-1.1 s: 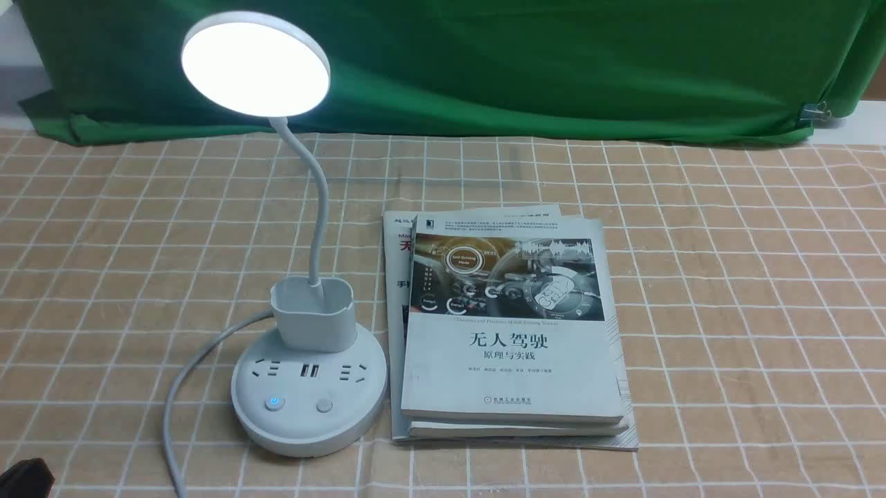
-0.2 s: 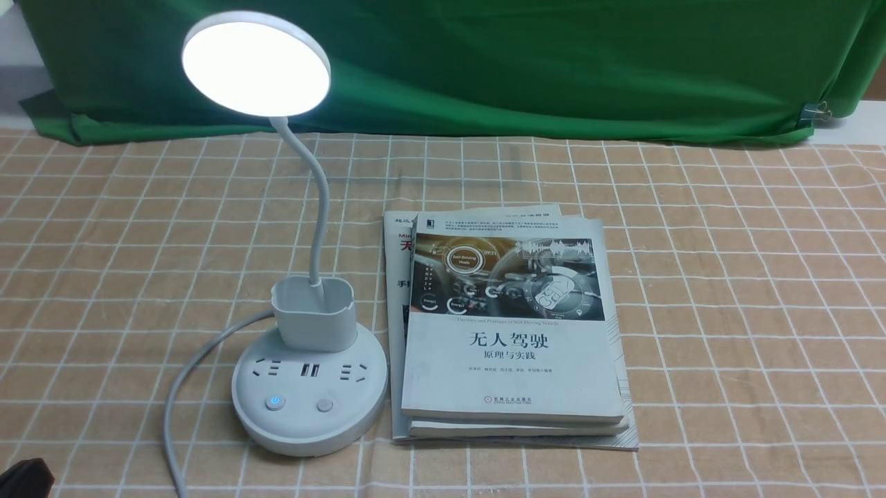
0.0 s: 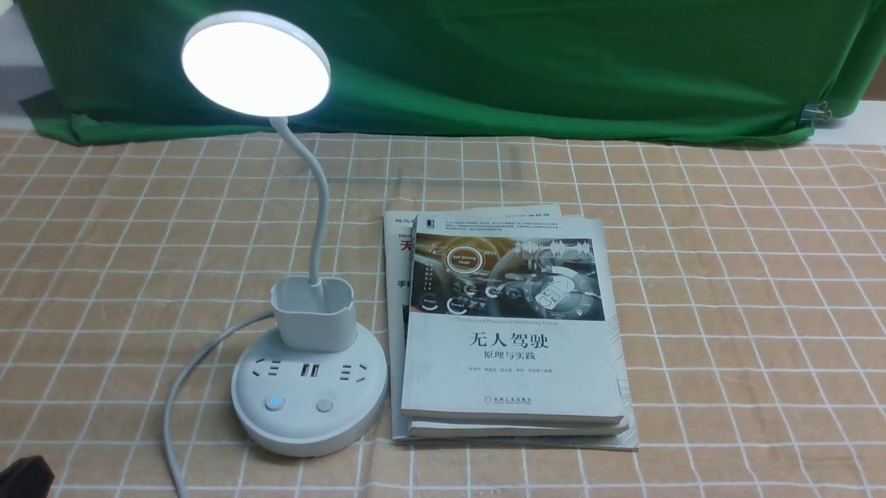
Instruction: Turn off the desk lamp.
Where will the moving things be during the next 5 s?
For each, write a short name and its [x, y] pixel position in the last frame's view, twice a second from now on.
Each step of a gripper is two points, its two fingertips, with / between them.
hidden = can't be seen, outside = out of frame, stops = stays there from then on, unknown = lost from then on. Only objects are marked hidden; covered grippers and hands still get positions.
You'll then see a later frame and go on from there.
robot's left gripper: [14, 478]/[14, 478] outside [74, 466]/[74, 466] [269, 434]/[269, 434] [334, 398]/[334, 398] [330, 412]/[330, 412] [333, 389]/[333, 389] [335, 413]/[335, 413] [335, 392]/[335, 392] [316, 373]/[316, 373] [217, 392]/[217, 392]

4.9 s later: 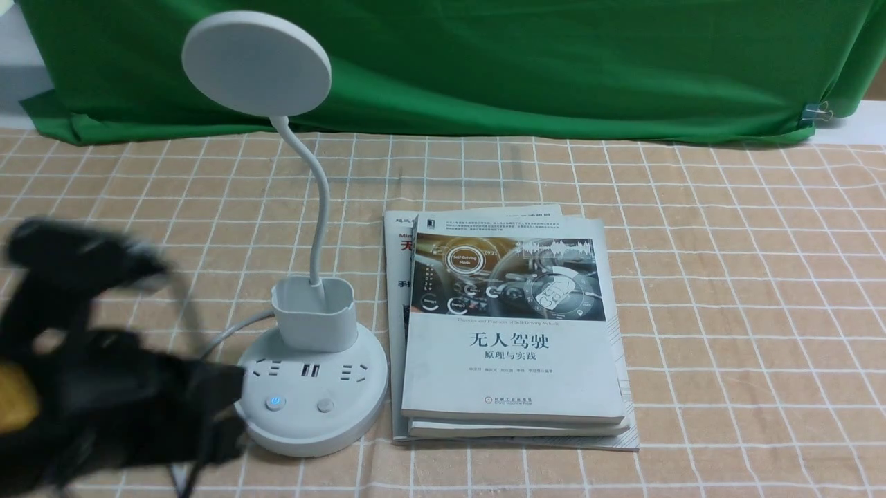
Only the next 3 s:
robot's left gripper: [232, 384]/[232, 384] [141, 437]/[141, 437] [142, 443]/[142, 443] [119, 450]/[119, 450] [20, 476]/[20, 476] stops

